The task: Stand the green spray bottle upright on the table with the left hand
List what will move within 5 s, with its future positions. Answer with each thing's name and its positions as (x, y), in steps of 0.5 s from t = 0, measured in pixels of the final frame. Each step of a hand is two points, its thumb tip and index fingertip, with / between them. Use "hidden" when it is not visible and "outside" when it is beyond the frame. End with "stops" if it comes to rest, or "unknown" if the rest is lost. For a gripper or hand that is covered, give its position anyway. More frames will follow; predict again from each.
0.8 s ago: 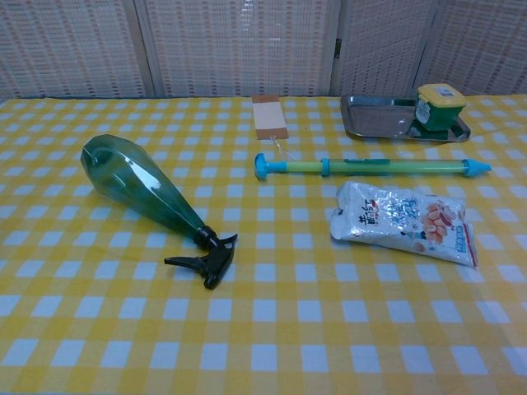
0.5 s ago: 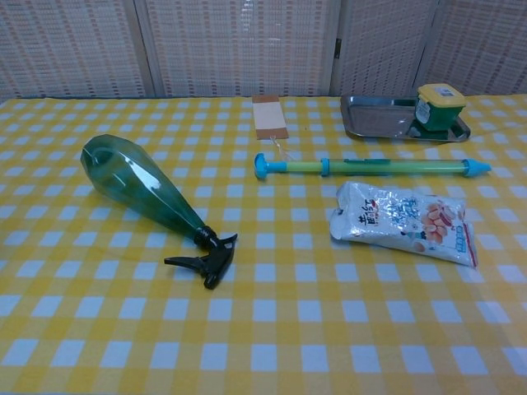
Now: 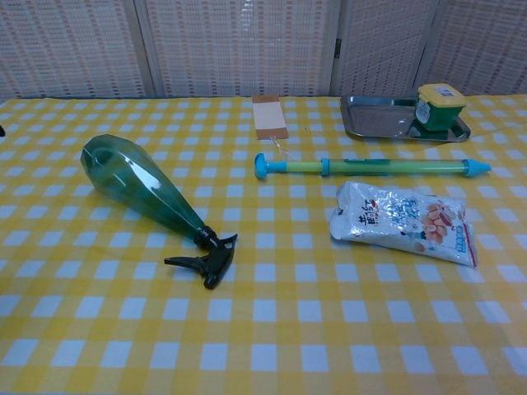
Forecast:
green spray bottle: (151, 197) (151, 197) (151, 197) (151, 197) (150, 196) (148, 193) (144, 183) (143, 159) (142, 105) (66, 105) (31, 118)
left robot hand: (0, 189)/(2, 134) (101, 215)/(128, 160) (173, 230)/(207, 178) (202, 235)/(232, 193) (198, 241)/(222, 211) (188, 243)/(208, 220) (183, 223)/(199, 204) (170, 176)/(186, 153) (121, 77)/(124, 30) outside outside

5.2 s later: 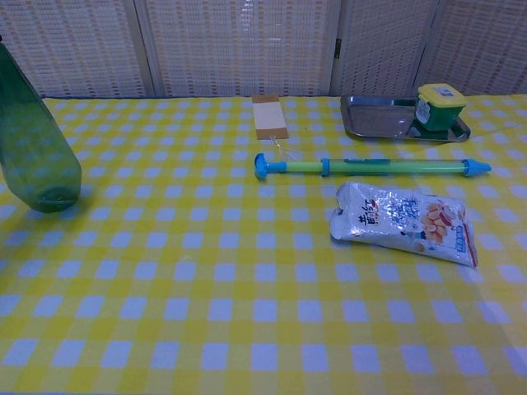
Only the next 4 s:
green spray bottle: (27, 126) (23, 134) (23, 134) (16, 148) (14, 153) stops

